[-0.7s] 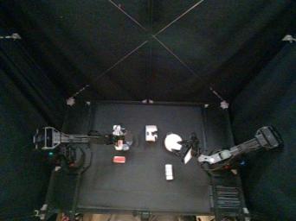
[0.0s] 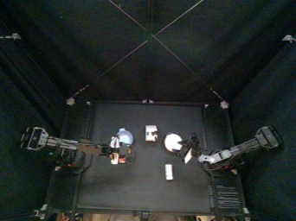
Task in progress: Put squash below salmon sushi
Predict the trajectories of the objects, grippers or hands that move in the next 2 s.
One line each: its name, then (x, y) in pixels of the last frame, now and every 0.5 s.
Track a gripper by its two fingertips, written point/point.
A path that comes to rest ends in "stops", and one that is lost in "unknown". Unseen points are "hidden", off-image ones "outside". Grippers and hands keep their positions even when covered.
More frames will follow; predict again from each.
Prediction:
yellow toy squash: (117, 154) (119, 170) (119, 177) stops
left gripper: (118, 151)/(117, 156) (120, 167)/(117, 173) (121, 174)/(118, 180) stops

